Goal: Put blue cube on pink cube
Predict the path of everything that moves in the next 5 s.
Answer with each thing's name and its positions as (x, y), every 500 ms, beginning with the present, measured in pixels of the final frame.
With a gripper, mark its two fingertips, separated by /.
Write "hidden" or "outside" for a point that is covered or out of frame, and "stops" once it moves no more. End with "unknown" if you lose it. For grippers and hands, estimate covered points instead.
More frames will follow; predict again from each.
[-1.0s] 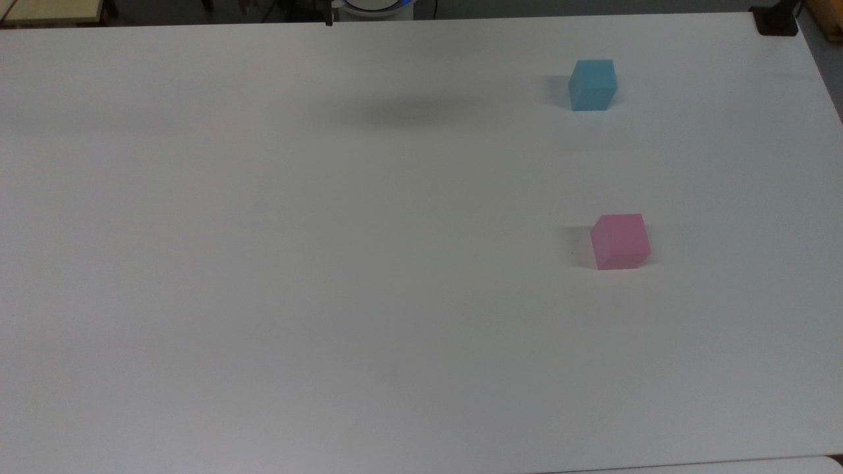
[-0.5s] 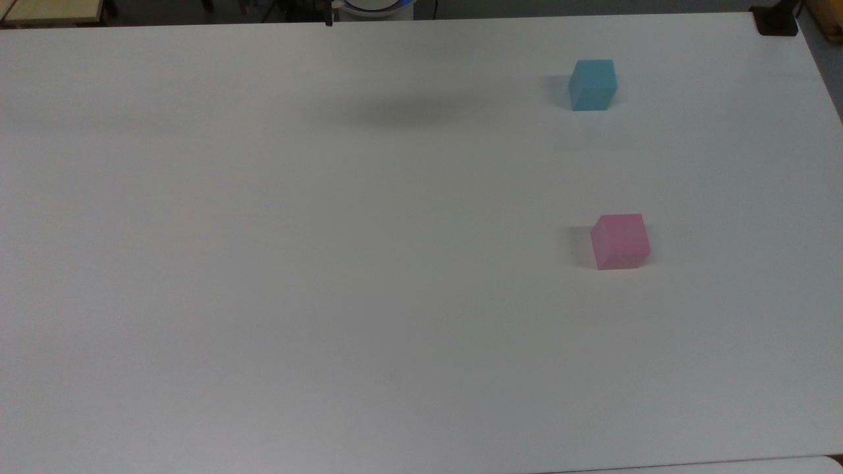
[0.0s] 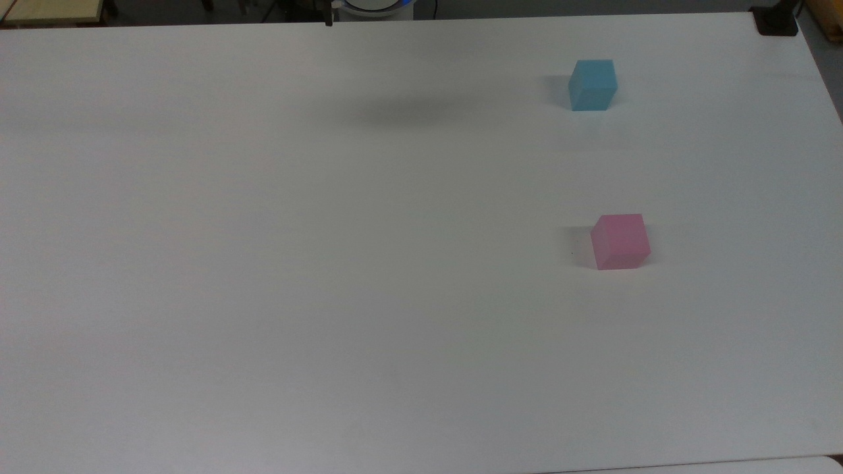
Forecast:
blue cube: (593, 84) (593, 84) (593, 84) (593, 84) (593, 84) (593, 84) (593, 84) (593, 84) (599, 84) (625, 40) hidden
gripper: (258, 17)/(333, 26) (299, 21)/(374, 25) (456, 7)/(527, 7) outside outside (579, 56)/(631, 58) (577, 64)/(627, 67) (571, 81)/(620, 81) (584, 92)/(614, 91) (605, 49)/(638, 48) outside

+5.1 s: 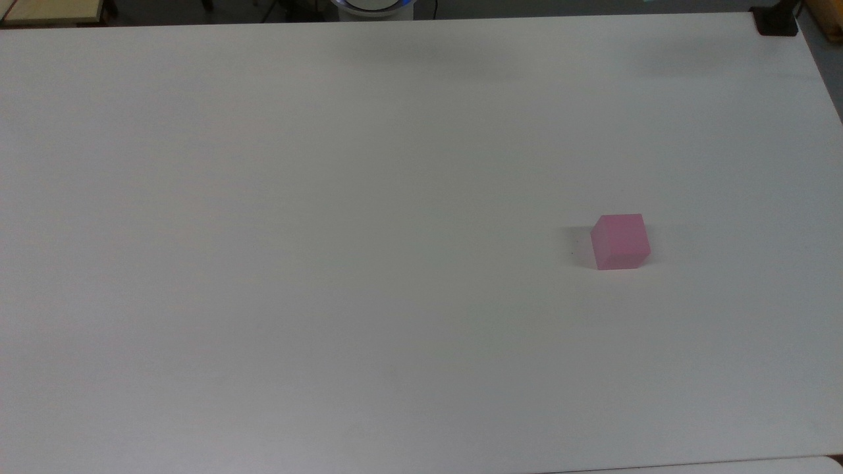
blue cube: hidden (639, 66) (633, 138) (635, 190) (638, 215) (641, 219) stops
gripper: outside (618, 55)/(659, 51) (614, 140)/(653, 138) (621, 195)/(660, 192) (623, 217)/(661, 214) (625, 218)/(663, 214) (626, 218)/(663, 214) (623, 215)/(673, 210) (630, 152)/(698, 145) (461, 31)/(538, 25) outside

